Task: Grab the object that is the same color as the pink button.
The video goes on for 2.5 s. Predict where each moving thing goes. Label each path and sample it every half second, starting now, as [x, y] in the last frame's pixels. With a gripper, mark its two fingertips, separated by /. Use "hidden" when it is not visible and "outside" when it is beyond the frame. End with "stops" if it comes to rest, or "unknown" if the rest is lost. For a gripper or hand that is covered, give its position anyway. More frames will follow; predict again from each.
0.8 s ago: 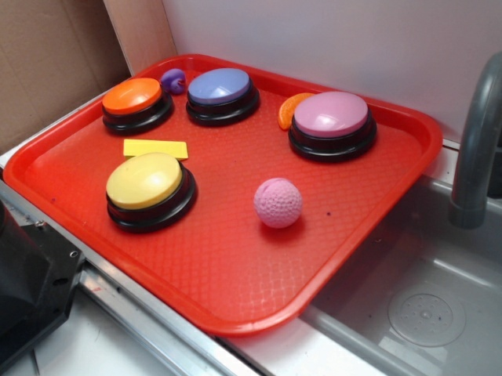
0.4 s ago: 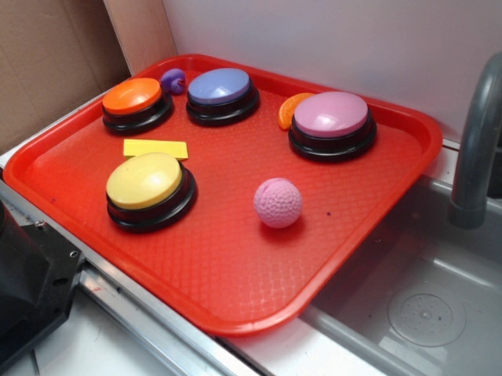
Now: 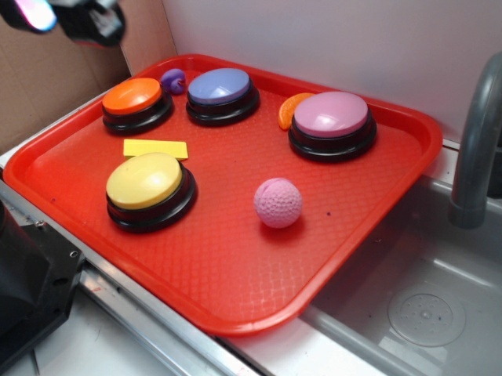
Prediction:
pink dimpled ball: [278, 203] [278, 203] [278, 203] [271, 189] [261, 167] [253, 149]
robot's right gripper: [58, 34]/[109, 42] [178, 117]/[239, 127] [247, 180]/[309, 199] [267, 204]/[327, 223] [273, 201]/[313, 214] [238, 131]/[274, 138]

